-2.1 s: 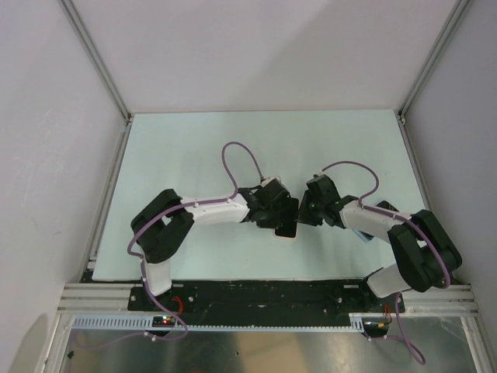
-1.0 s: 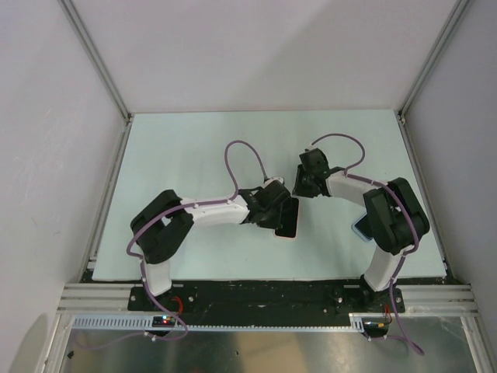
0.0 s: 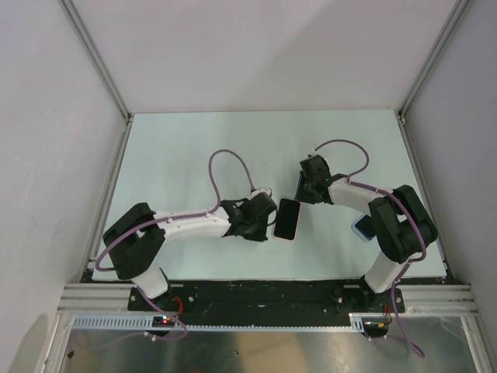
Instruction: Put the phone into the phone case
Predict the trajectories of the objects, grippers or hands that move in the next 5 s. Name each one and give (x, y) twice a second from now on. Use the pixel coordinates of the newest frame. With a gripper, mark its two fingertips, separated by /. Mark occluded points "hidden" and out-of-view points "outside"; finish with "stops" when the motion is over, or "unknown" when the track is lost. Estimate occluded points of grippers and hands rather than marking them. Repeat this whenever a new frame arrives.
robot's left gripper: (263, 238)/(264, 238) (265, 236)/(269, 237) (273, 224)/(277, 225) (277, 224)/(278, 224) (280, 224)/(280, 224) (272, 218)/(275, 219) (276, 218)/(278, 218) (277, 219)/(277, 219) stops
robot's right gripper: (296, 198)/(300, 199) (296, 198)/(303, 200) (299, 198)/(314, 203) (300, 210)/(313, 215) (297, 213)/(307, 217) (296, 214)/(306, 217) (296, 214)/(305, 217) (295, 213)/(304, 217) (295, 213)/(303, 216) (292, 215)/(300, 218) (284, 214)/(298, 218)

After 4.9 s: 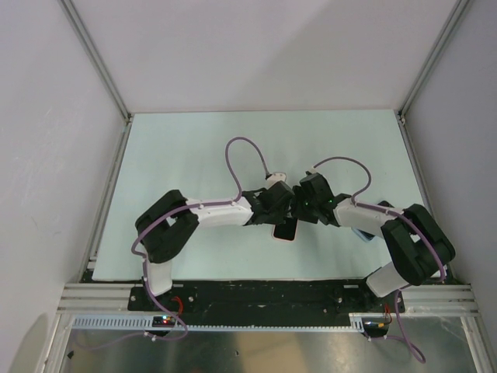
phone in pink case: (287, 220) (287, 220) (287, 218) (280, 219) (271, 220) (265, 221) (265, 221) (265, 221) (265, 221) (265, 221) (261, 224)
robot's left gripper: (278, 222)/(278, 222) (278, 221)/(278, 221) (278, 220)/(278, 220) (266, 222)/(267, 222) (239, 205)/(241, 204) (243, 212)/(245, 211) (241, 216)/(244, 215) (242, 217)/(245, 216) (244, 214)/(244, 214) (242, 214)/(248, 212) (238, 223)/(247, 220)
robot's right gripper: (285, 214)/(299, 218) (283, 215)/(299, 218) (283, 213)/(299, 216) (273, 201)/(288, 203) (251, 208)/(264, 206) (260, 209)/(275, 208) (274, 212)/(290, 212) (275, 212)/(291, 213) (275, 212)/(291, 213) (275, 214)/(290, 214) (273, 226)/(284, 226)

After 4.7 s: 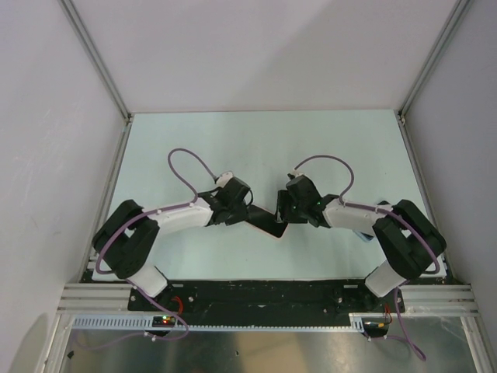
phone in pink case: (265, 221) (259, 225) (259, 225) (259, 225) (259, 225) (259, 225) (259, 225) (259, 225) (259, 223) (258, 225) (255, 232)
robot's left gripper: (240, 219)/(248, 216) (239, 223)/(246, 220) (238, 221)/(242, 219) (238, 218)/(241, 217) (238, 217)/(238, 217) (238, 218)/(238, 218) (239, 220)/(239, 220) (240, 219)/(240, 219) (240, 219)/(240, 219) (258, 206)/(258, 206) (242, 208)/(246, 207)
robot's right gripper: (275, 218)/(288, 219) (269, 230)/(280, 230) (268, 232)/(277, 232) (267, 232)/(277, 232) (267, 232)/(277, 232) (267, 232)/(277, 232) (267, 232)/(277, 232) (265, 228)/(277, 228) (255, 204)/(269, 204) (258, 198)/(272, 198) (259, 205)/(276, 205)

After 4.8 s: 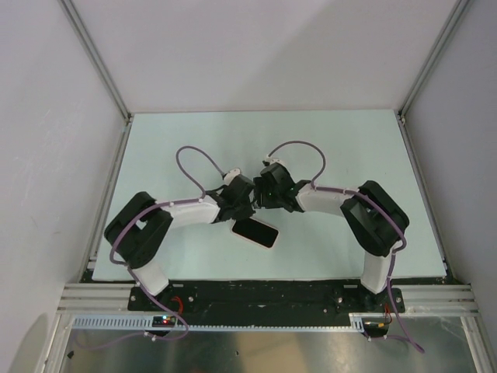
robot's left gripper: (251, 212)/(251, 212) (234, 206)/(238, 206) (228, 223)/(233, 223) (231, 224)/(235, 224) (230, 229)/(234, 228) (229, 230)/(232, 230) (231, 229)/(233, 229) (230, 230)/(232, 230) (231, 232)/(232, 232) (234, 227)/(234, 227) (228, 227)/(231, 226)
robot's right gripper: (255, 203)/(270, 203) (263, 218)/(281, 216) (272, 231)/(292, 229) (265, 235)/(285, 233) (261, 234)/(281, 233) (260, 234)/(279, 232) (260, 234)/(279, 233) (260, 234)/(279, 232) (261, 234)/(279, 232) (261, 233)/(281, 231) (258, 231)/(278, 225)

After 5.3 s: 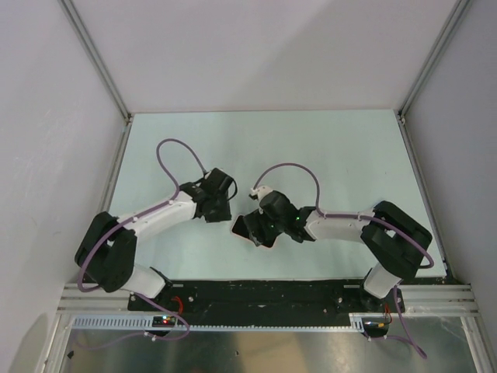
phone in pink case: (255, 232) (253, 231) (251, 230) (249, 229) (247, 228) (245, 228) (241, 217) (237, 206) (234, 197) stops
robot's left gripper: (221, 220)/(228, 219) (218, 228)/(229, 226) (221, 229)/(232, 226) (227, 226)/(236, 221) (233, 222)/(238, 217) (231, 222)/(235, 218) (221, 223)/(230, 217) (197, 203)/(213, 193) (182, 197)/(199, 186) (182, 200)/(199, 190) (214, 213)/(234, 210)
robot's right gripper: (251, 238)/(271, 225) (248, 244)/(265, 227) (247, 242)/(262, 228) (243, 236)/(257, 225) (242, 234)/(256, 224) (240, 233)/(254, 224) (238, 233)/(252, 223) (235, 216)/(254, 213) (225, 196)/(246, 197) (237, 193)/(261, 196) (347, 195)/(369, 212)

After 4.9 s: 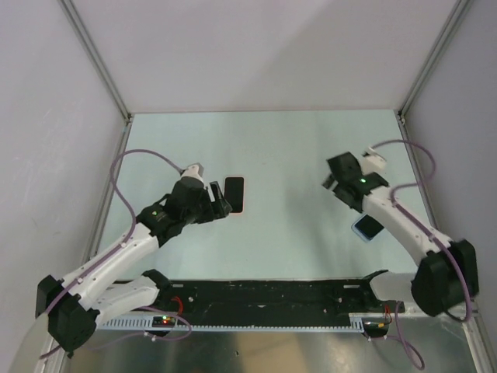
phone in blue case: (376, 220) (376, 220) (376, 220) (372, 220) (359, 220) (312, 221) (286, 221) stops
robot's left gripper: (210, 212)/(230, 207) (224, 216)/(243, 214) (225, 216)/(244, 215) (225, 216)/(244, 215) (226, 216)/(245, 215) (217, 224)/(236, 221) (214, 229)/(233, 225) (231, 237)/(248, 233) (259, 236)/(271, 230) (268, 230)/(281, 222) (259, 222)/(274, 216)
robot's right gripper: (333, 185)/(356, 201) (372, 216)/(391, 237) (366, 213)/(384, 233) (365, 215)/(383, 234) (349, 215)/(363, 228) (299, 218)/(315, 230) (271, 216)/(290, 233) (292, 196)/(315, 210) (291, 189)/(312, 195) (281, 196)/(301, 200) (281, 205)/(302, 210)

